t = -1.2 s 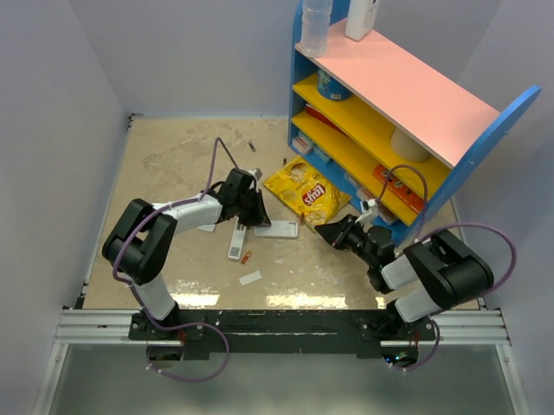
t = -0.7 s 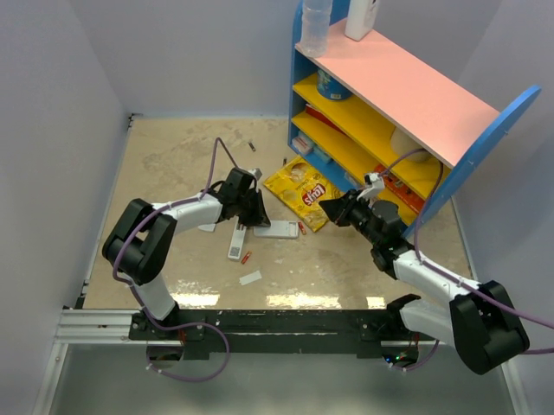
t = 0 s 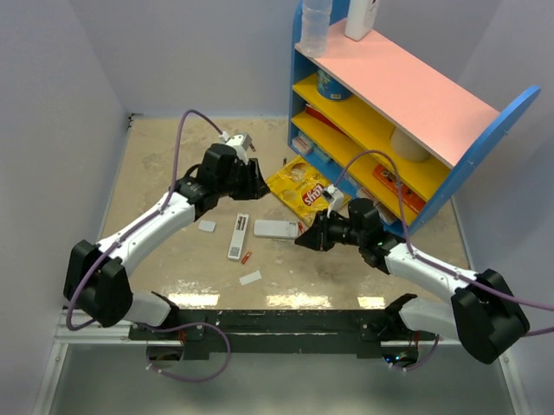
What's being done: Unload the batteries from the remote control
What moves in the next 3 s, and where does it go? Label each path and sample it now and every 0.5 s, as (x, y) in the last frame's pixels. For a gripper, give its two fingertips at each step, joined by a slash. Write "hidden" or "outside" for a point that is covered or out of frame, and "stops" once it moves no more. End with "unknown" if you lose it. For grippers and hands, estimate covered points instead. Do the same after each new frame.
thin clear-handled screwdriver: (297, 242) (293, 258) (292, 267) stops
robot's left gripper: (257, 190)/(269, 190) (237, 189)/(261, 191) (231, 189)/(255, 191) (232, 192)/(256, 196) (228, 190)/(251, 200) (233, 193)/(256, 204) (234, 195)/(256, 206)
robot's right gripper: (296, 241)/(298, 240) (292, 255)/(294, 255) (292, 247)/(304, 245) (300, 216)/(324, 207) (322, 203)/(350, 195) stops

